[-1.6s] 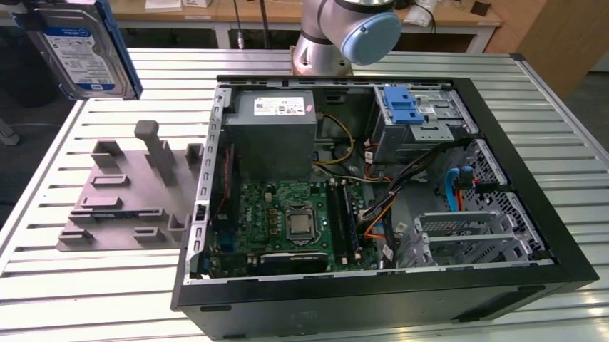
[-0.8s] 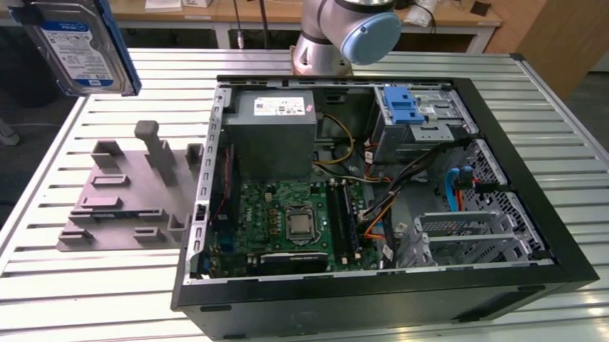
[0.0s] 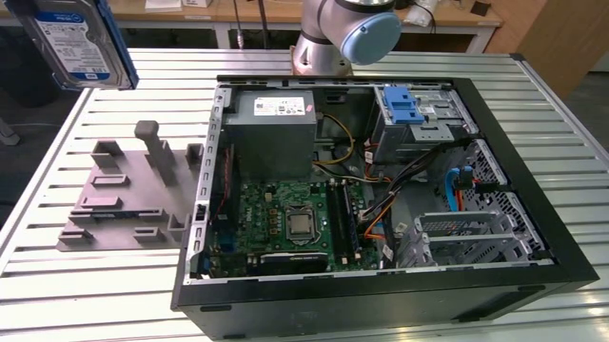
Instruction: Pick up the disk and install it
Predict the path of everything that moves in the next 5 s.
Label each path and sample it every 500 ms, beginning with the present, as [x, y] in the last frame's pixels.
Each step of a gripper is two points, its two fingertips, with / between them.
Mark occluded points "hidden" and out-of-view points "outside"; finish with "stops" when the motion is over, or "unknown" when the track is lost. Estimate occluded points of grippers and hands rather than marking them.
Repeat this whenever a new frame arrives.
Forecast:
hard disk in blue caddy: [76, 39] [74, 36] [73, 33] [71, 30] [68, 26] [67, 24] [66, 24] [64, 26] [63, 27] stops
gripper: [42, 3]/[31, 13] outside/[28, 8] outside/[26, 6] outside/[23, 1] outside outside outside outside outside outside outside

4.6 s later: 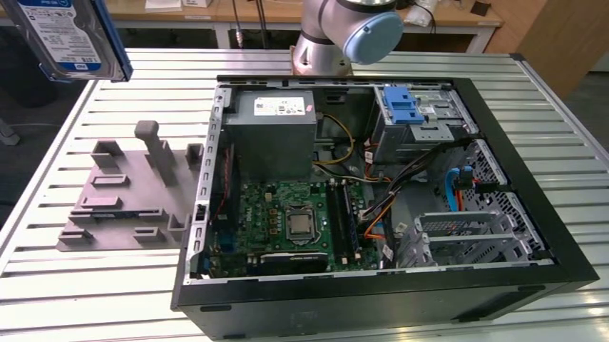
hard disk in blue caddy: [65, 29] [68, 29] [72, 29] [75, 29] [78, 29] [79, 28] [81, 28] [82, 28] [83, 28] [86, 29] [88, 30]

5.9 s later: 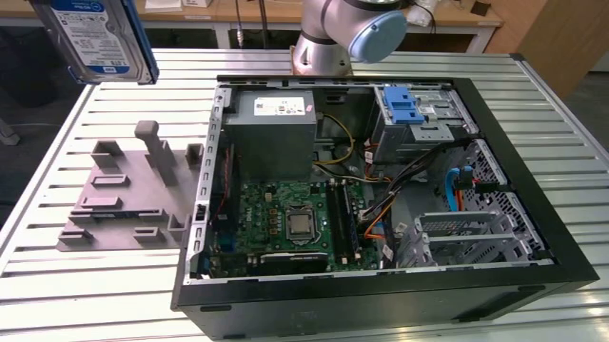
hard disk in blue caddy: [93, 32] [97, 34] [101, 37] [106, 39] [110, 41] [111, 42] [111, 42] [115, 42] [119, 43] [125, 45] [131, 46]
gripper: outside/[47, 2] outside/[49, 5] outside/[60, 6] outside/[65, 9] outside/[64, 12] outside/[64, 12] outside/[64, 12] [77, 0]/[67, 12] [83, 1]/[73, 13] [85, 3]/[76, 15] [93, 5]/[83, 17]

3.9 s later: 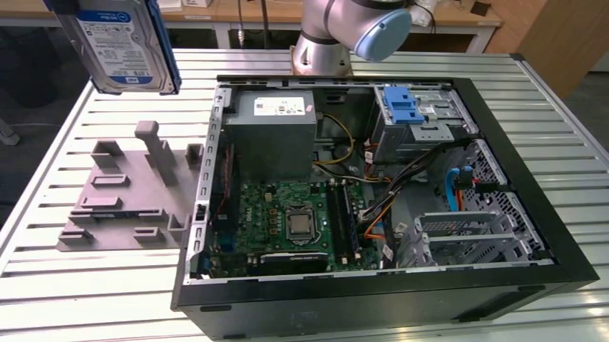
hard disk in blue caddy: [118, 43] [124, 44] [130, 46] [136, 48] [142, 49] [144, 52] [147, 53] [151, 55] [155, 56] [160, 58] [165, 60]
gripper: [82, 0]/[72, 12] [85, 3]/[75, 14] [91, 4]/[81, 16] [101, 5]/[92, 17] [107, 7]/[98, 19] [110, 9]/[101, 21] [113, 10]/[104, 23] [117, 12]/[108, 25] [121, 13]/[113, 26] [126, 15]/[118, 28] [131, 16]/[123, 29]

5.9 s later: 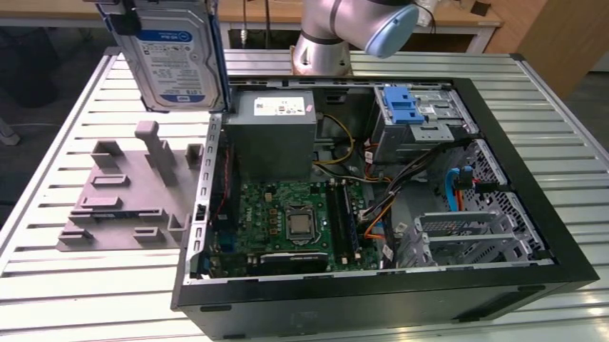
hard disk in blue caddy: [173, 62] [178, 63] [184, 64] [190, 65] [195, 66] [201, 66] [208, 67] [214, 68] [220, 68] [226, 69] [232, 69]
gripper: [140, 19]/[133, 32] [146, 20]/[138, 33] [151, 21]/[144, 34] [157, 22]/[150, 36] [163, 23]/[156, 37] [170, 24]/[163, 38] [176, 25]/[170, 39] [183, 26]/[177, 40] [190, 27]/[184, 40] [196, 28]/[191, 41] [203, 28]/[198, 42]

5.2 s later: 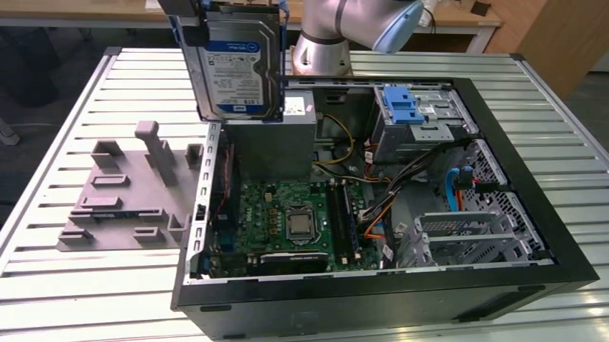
hard disk in blue caddy: [235, 69] [242, 70] [248, 70] [255, 71] [261, 71] [267, 72] [274, 72] [280, 73] [286, 73] [293, 73] [298, 74]
gripper: [205, 29]/[201, 43] [212, 30]/[208, 44] [218, 31]/[215, 45] [225, 32]/[221, 46] [232, 32]/[229, 47] [238, 33]/[235, 47] [245, 34]/[242, 48] [252, 35]/[249, 49] [258, 36]/[256, 50] [265, 37]/[263, 51] [271, 37]/[270, 52]

